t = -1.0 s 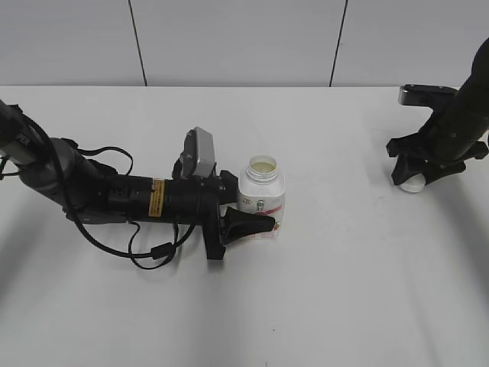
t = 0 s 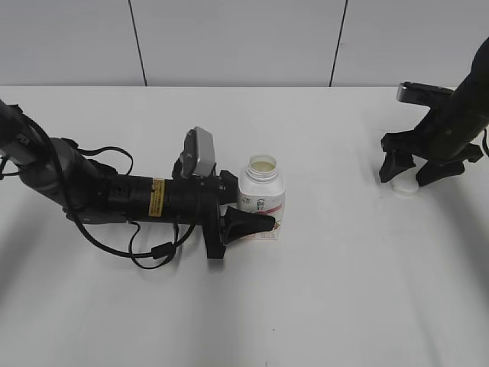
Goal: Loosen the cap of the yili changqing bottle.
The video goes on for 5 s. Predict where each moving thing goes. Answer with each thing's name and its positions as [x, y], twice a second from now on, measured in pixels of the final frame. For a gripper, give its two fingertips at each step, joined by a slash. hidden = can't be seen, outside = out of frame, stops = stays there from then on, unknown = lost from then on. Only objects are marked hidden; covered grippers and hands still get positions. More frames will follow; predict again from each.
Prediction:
robot's left gripper: [269, 204]/[273, 225] [266, 200]/[273, 225] [268, 188]/[274, 218] [273, 158]/[279, 189] [263, 90]/[272, 123] [108, 56]/[139, 74] [87, 77]/[119, 78] [63, 75]/[96, 76] [16, 112]/[54, 115] outside outside
robot's right gripper: [383, 178]/[415, 181] [380, 162]/[411, 166] [379, 161]/[410, 165] [379, 149]/[409, 154] [376, 88]/[406, 96] [376, 66]/[407, 77] [385, 71]/[417, 79] [448, 21]/[487, 25] outside outside outside

